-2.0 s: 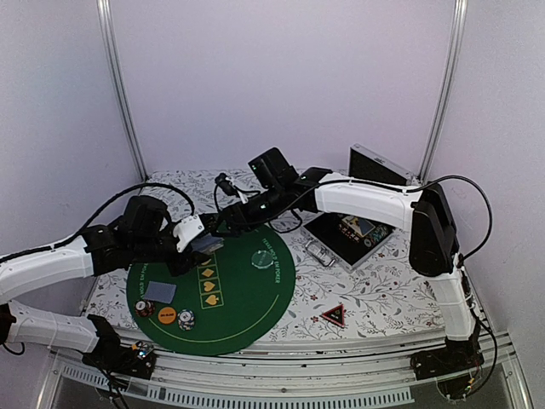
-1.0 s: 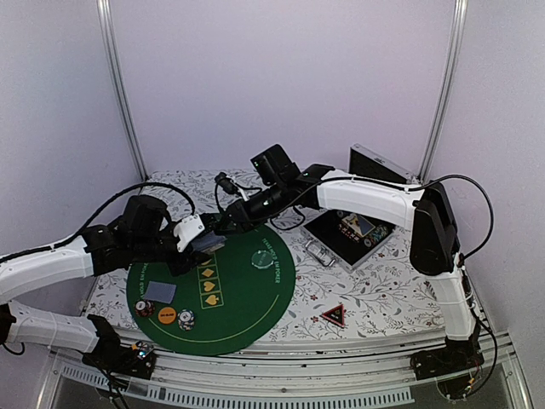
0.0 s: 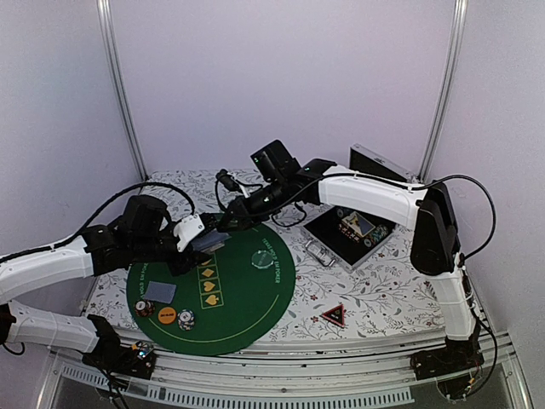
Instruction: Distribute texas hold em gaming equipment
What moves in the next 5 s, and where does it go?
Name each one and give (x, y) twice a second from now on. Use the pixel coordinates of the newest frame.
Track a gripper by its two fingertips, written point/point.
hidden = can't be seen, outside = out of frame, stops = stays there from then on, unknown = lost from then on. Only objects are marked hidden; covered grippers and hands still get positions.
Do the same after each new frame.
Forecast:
blue-backed playing card: (211, 239) (234, 292) (240, 306) (240, 306) (239, 302) (235, 292) (215, 271) (180, 255) (164, 285) (158, 297) (160, 296)
blue-backed playing card: (207, 242) (208, 240) (207, 239) (206, 237) (204, 236) (202, 234) (190, 224) (168, 207) (163, 205) stops
deck of blue-backed cards: (208, 243) (208, 242) (207, 241) (206, 239) (204, 237) (202, 235) (190, 225) (168, 207) (163, 205) stops
robot's left gripper: (203, 241)/(210, 258) (203, 241)/(211, 257) (201, 240)/(209, 256) (200, 238)/(208, 255) (199, 236)/(207, 253) (199, 236)/(207, 253) (177, 223)/(189, 236) (151, 210)/(166, 220) stops
robot's right gripper: (219, 229)/(224, 228) (222, 227)/(223, 227) (247, 241)/(254, 239) (257, 303)/(268, 302) (244, 300)/(253, 301) (246, 301)/(247, 302) (228, 253)/(228, 253) (185, 264)/(185, 263) (163, 294)/(163, 293) (166, 289)/(166, 289) (173, 288)/(173, 288)

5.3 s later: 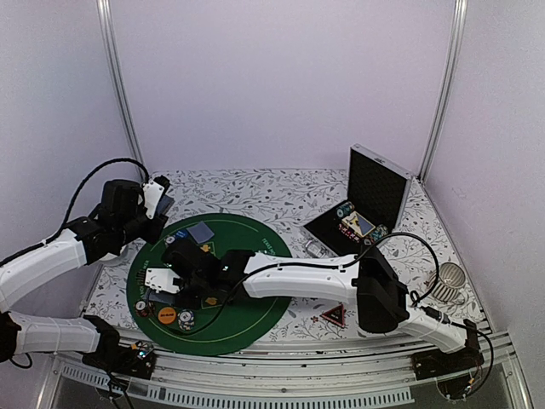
blue-backed playing card: (161, 295) (160, 295) (163, 295) (162, 294) (162, 293) hidden hidden (163, 287) (176, 286) (193, 288) (204, 290)
robot's right gripper: (171, 287)/(171, 287) (164, 286)/(164, 285) (180, 295)/(180, 295) (180, 288)/(180, 288) (184, 294)/(184, 294) (180, 295)/(180, 294) (176, 293)/(176, 293) (168, 283)/(168, 283) (170, 278)/(170, 278) (207, 289)/(207, 289) (214, 273)/(233, 271)

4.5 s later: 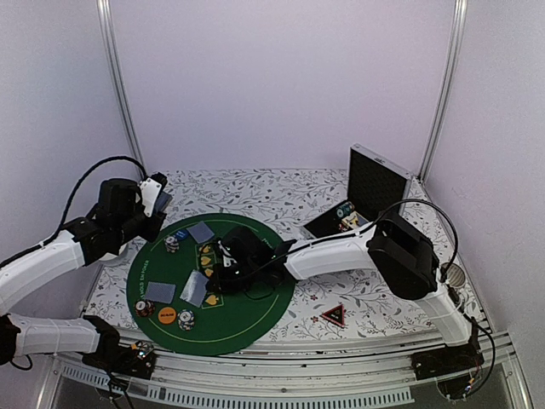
blue-backed playing card: (195, 289) (205, 290) (211, 291) (210, 291) (209, 292) (209, 293) (208, 295) (205, 298) stops
robot's right gripper: (207, 289)/(207, 289) (214, 273)/(233, 271) (212, 271)/(225, 265) (223, 291)/(229, 290) (223, 310)/(229, 309) (218, 267)/(229, 265) (215, 282)/(227, 281) (211, 294)/(220, 293) (215, 292)/(225, 291) (214, 284)/(226, 284) (213, 286)/(223, 283)

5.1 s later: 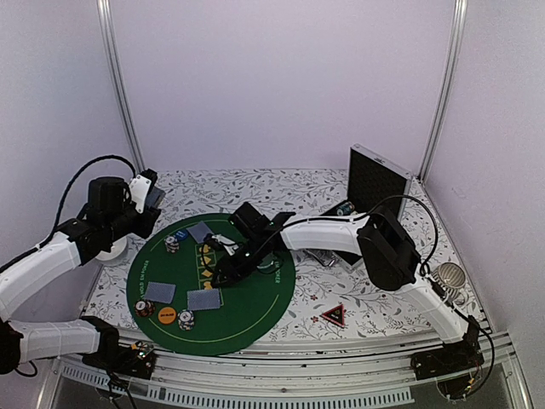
blue-backed playing card: (204, 299) (202, 300) (198, 299) (180, 283) (167, 280) (168, 287) (169, 290) (171, 294) stops
blue-backed playing card: (153, 199) (153, 199) (153, 199) (153, 199) (153, 199) (153, 199) (158, 199) (166, 201) (182, 214) (198, 233) (197, 233)
deck of blue-backed cards: (153, 199) (153, 199) (153, 199) (153, 199) (153, 199) (153, 199) (158, 200) (167, 202) (182, 216) (198, 235) (197, 236)
robot's left gripper: (144, 204)/(159, 212) (144, 204)/(159, 212) (144, 204)/(159, 212) (143, 204)/(158, 212) (143, 204)/(158, 212) (143, 204)/(158, 212) (143, 204)/(158, 212) (145, 203)/(160, 211) (191, 221)/(201, 239) (193, 224)/(202, 243) (191, 225)/(200, 243)
robot's right gripper: (213, 288)/(220, 284) (214, 294)/(217, 291) (213, 301)/(213, 301) (196, 272)/(196, 272) (182, 282)/(182, 282) (181, 284)/(182, 284) (180, 290)/(184, 286) (191, 264)/(210, 247) (206, 189)/(223, 181) (202, 219)/(217, 217) (205, 224)/(220, 222)

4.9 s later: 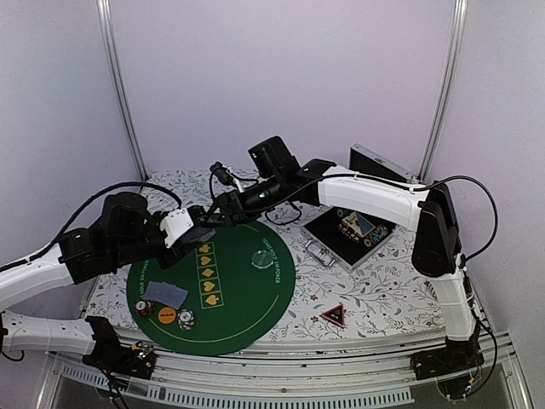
blue-backed playing card: (197, 233) (197, 233) (209, 236) (248, 275) (254, 281) (254, 281) (253, 281) (250, 283) (237, 268) (222, 231) (211, 215)
deck of blue-backed cards: (197, 236) (197, 236) (196, 234) (195, 230) (192, 228) (189, 226) (189, 226) (187, 224) (187, 224) (184, 221) (180, 217)
robot's left gripper: (191, 224)/(200, 243) (189, 225)/(199, 244) (188, 223)/(198, 242) (187, 221)/(197, 239) (183, 217)/(194, 235) (181, 216)/(193, 235) (181, 216)/(193, 235) (180, 215)/(192, 234) (179, 215)/(191, 233) (174, 211)/(187, 229) (170, 208)/(184, 225)
robot's right gripper: (204, 224)/(220, 222) (209, 221)/(218, 220) (212, 220)/(213, 220) (220, 220)/(220, 220) (256, 262)/(268, 258) (261, 279)/(276, 275) (261, 284)/(271, 283) (265, 285)/(267, 286) (254, 273)/(254, 273) (227, 218)/(227, 219) (205, 217)/(205, 218)

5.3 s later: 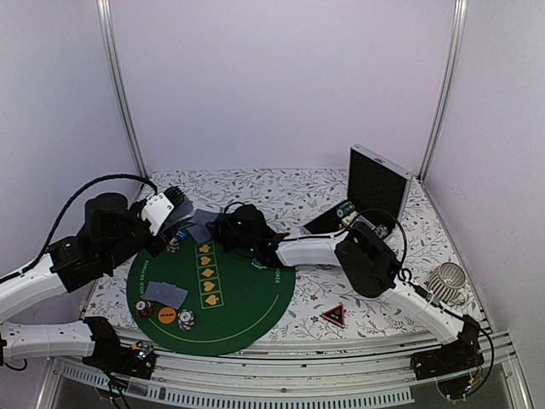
deck of blue-backed cards: (176, 214) (175, 213) (174, 212) (174, 212) (177, 215) (188, 227) (196, 240) (199, 246) stops
robot's left gripper: (166, 205)/(181, 222) (165, 205)/(180, 221) (164, 204)/(179, 220) (165, 204)/(180, 221) (166, 205)/(180, 221) (184, 221)/(195, 240) (194, 230)/(203, 250) (194, 230)/(203, 251) (194, 227)/(207, 260) (197, 235)/(206, 258) (196, 235)/(205, 257)
robot's right gripper: (208, 224)/(208, 225) (211, 221)/(211, 226) (208, 222)/(209, 230) (206, 227)/(209, 240) (212, 225)/(220, 236) (236, 176)/(251, 177) (210, 221)/(221, 222) (200, 240)/(204, 241) (202, 244)/(203, 244) (203, 246)/(204, 246) (204, 247)/(209, 248)

